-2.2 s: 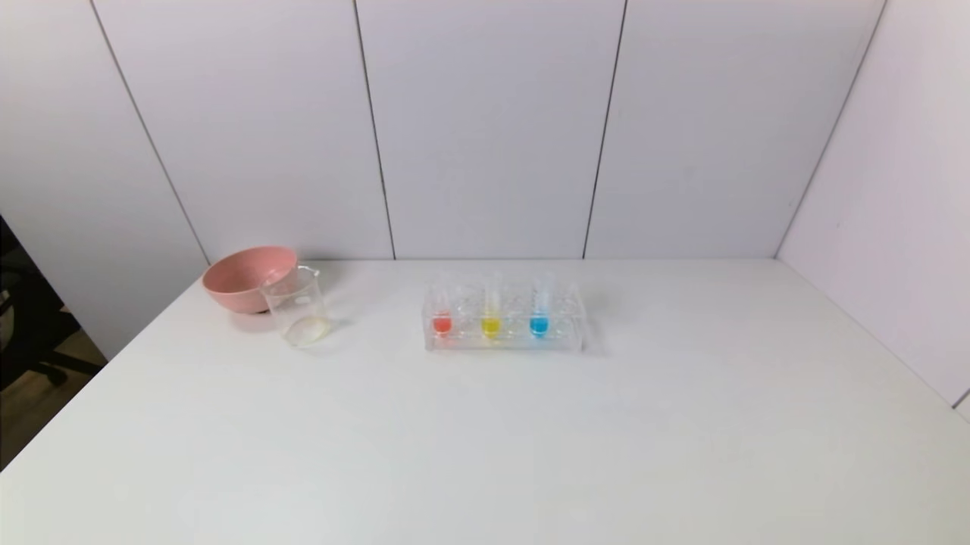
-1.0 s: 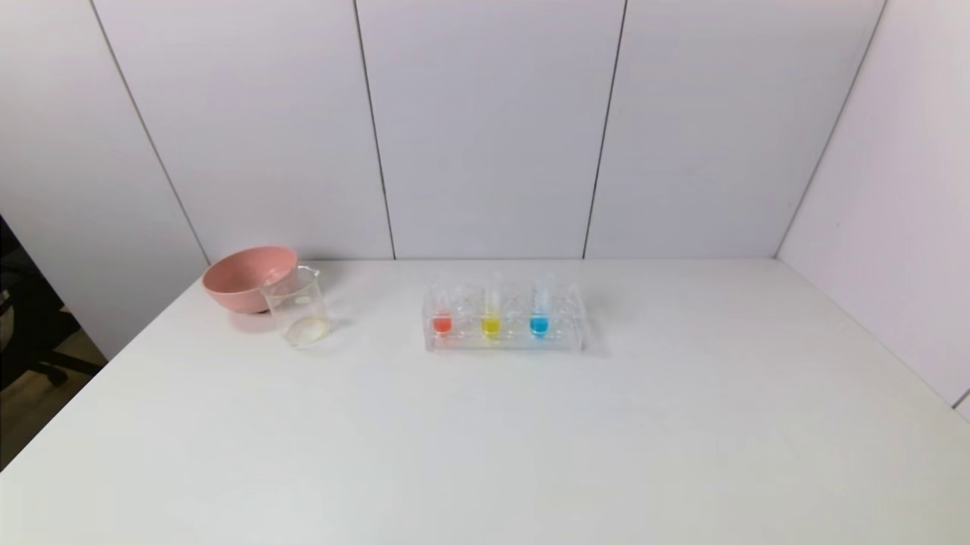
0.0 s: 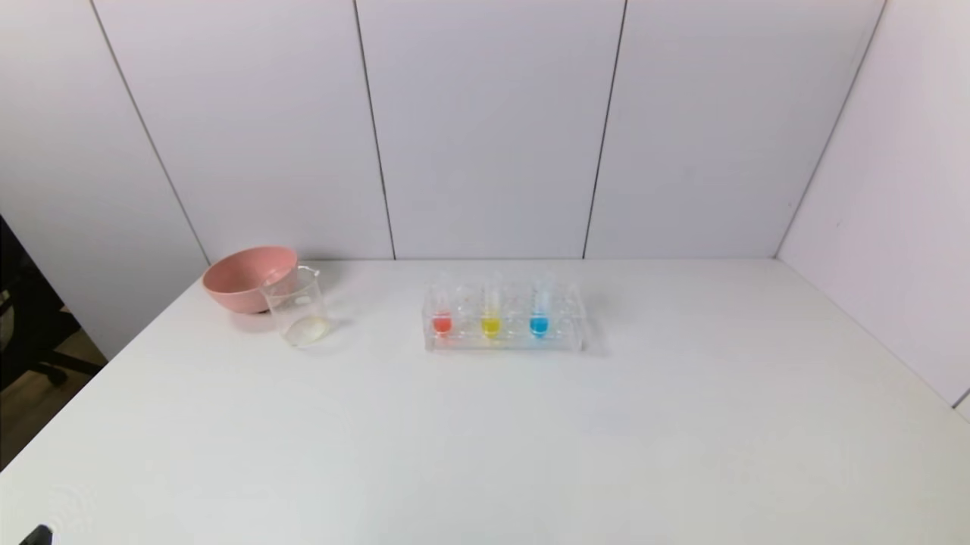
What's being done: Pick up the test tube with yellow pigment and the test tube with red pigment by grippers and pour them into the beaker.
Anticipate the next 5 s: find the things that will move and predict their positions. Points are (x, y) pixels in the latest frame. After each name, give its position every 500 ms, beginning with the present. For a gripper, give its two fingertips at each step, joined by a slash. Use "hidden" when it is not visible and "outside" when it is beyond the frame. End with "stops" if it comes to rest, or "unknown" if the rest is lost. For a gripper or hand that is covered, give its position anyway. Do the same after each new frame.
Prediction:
robot's left gripper: outside/(33, 521) (108, 333)/(184, 351) (315, 332)/(373, 364) (355, 321)/(435, 323) (370, 326)/(447, 324) (399, 308)/(470, 312) (406, 294)/(472, 298) (410, 294)/(470, 297) (433, 293)/(449, 294) (435, 277)/(449, 278) (432, 230)/(448, 232)

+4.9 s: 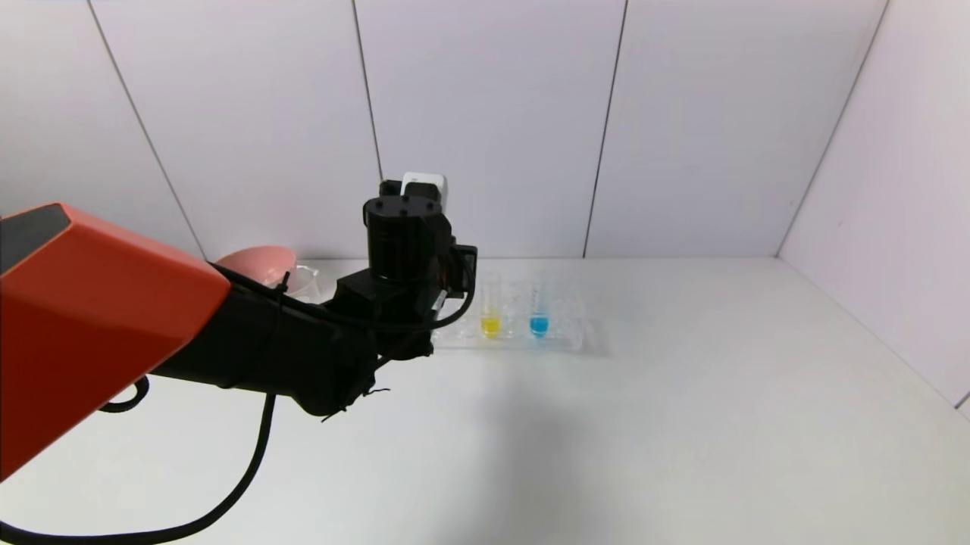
test tube with red pigment: hidden hidden (373, 271) (248, 280) (208, 272) (219, 271) stops
robot's left gripper: (433, 237)/(448, 238) (432, 229)/(447, 231) (355, 252)/(370, 255) (223, 257)/(235, 260) (191, 250)/(202, 255) (209, 251)/(218, 259) (226, 244)/(234, 255) (230, 241)/(235, 252) (230, 248)/(234, 261) (237, 252)/(241, 264) (239, 253)/(242, 266)

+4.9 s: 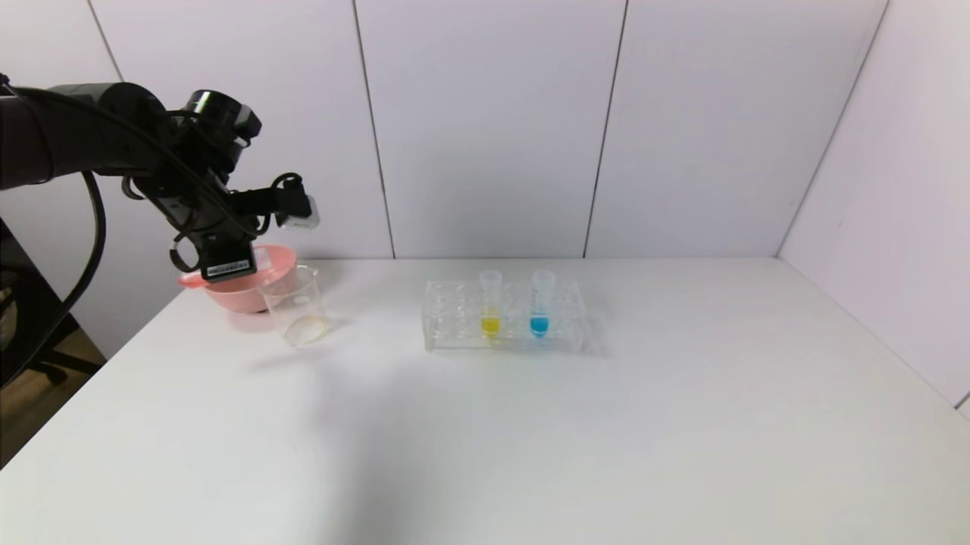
test tube with red pigment: (226, 271) (215, 274) (215, 277) (224, 275) (232, 272) (246, 263) (260, 254) (228, 240) (186, 227) hidden (247, 260)
robot's left gripper: (241, 252)/(244, 265) (230, 254)/(233, 268) (232, 257)/(233, 271) (239, 256)/(239, 270) (243, 257)/(243, 271) (253, 251)/(257, 264) (260, 223)/(272, 228) (213, 210)/(230, 210) (164, 213)/(182, 211) (202, 203)/(217, 201) (229, 226)/(242, 223)

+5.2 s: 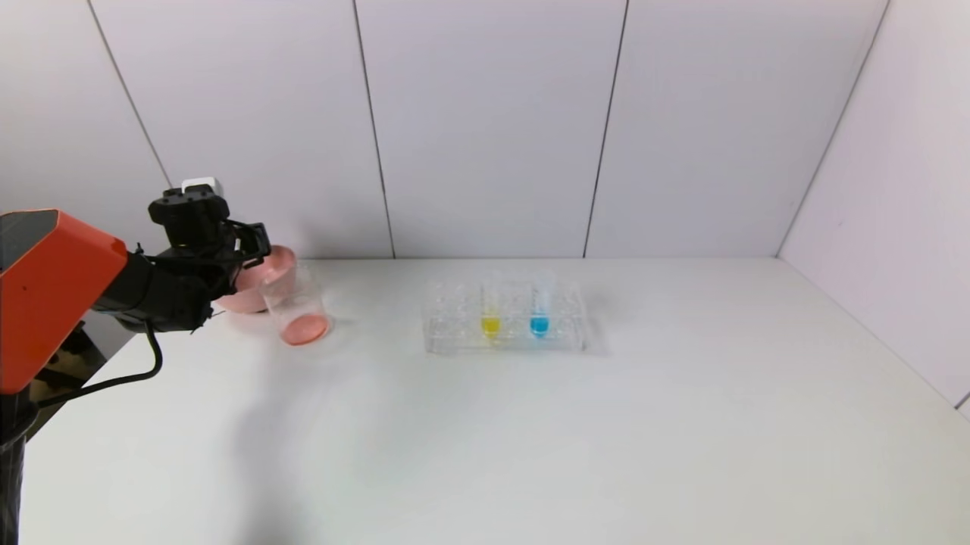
test tube with red pigment: (247, 260) (257, 280) stops
robot's left gripper: (231, 230)/(244, 227) (216, 230)/(255, 223) (205, 230)/(269, 220) (243, 262)/(294, 269) (309, 375)/(339, 436) (372, 452)/outside (429, 379)/(518, 413) (468, 333)/(549, 344) (461, 294)/(533, 300) (457, 276)/(524, 280) (459, 276)/(523, 280)

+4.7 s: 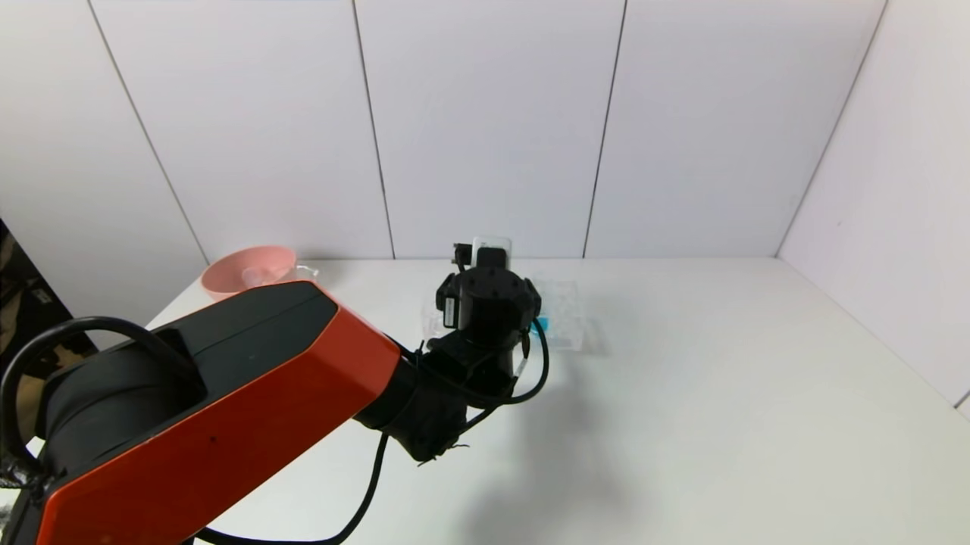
test tube with yellow pigment: hidden hidden hidden hidden hidden hidden hidden (264, 257) (199, 282) (180, 289) (206, 280)
robot's left gripper: (458, 277)/(523, 281) (458, 274)/(522, 279) (474, 279)/(510, 282) (485, 279)/(500, 280) (486, 251)/(501, 252) (483, 190)/(500, 191) (443, 189)/(460, 191) (258, 221)/(272, 223) (166, 267)/(177, 272) (179, 254)/(190, 259) (221, 250)/(229, 258)

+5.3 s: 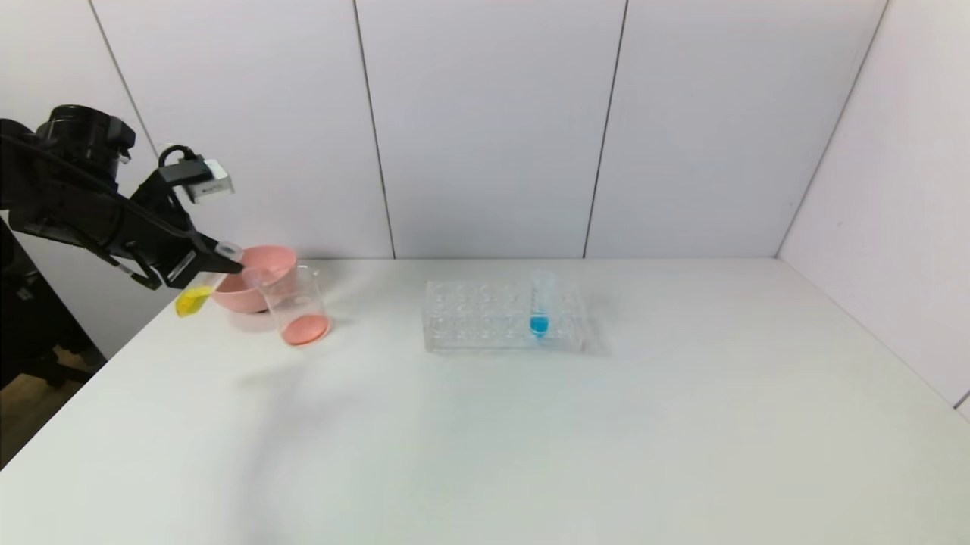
test tube with yellow pigment: (209, 280) (212, 279) (220, 277) (220, 277) (218, 277) (221, 276) (221, 264) (236, 250) (242, 219) (236, 202) (206, 214)
robot's left gripper: (226, 255)/(233, 264) (236, 255)/(242, 266) (248, 259)/(253, 271) (246, 256)/(250, 270) (246, 261)/(249, 275) (246, 262)/(247, 276) (241, 254)/(241, 269) (255, 239)/(260, 253) (262, 175)/(277, 182) (212, 169)/(231, 170) (143, 198)/(165, 195)

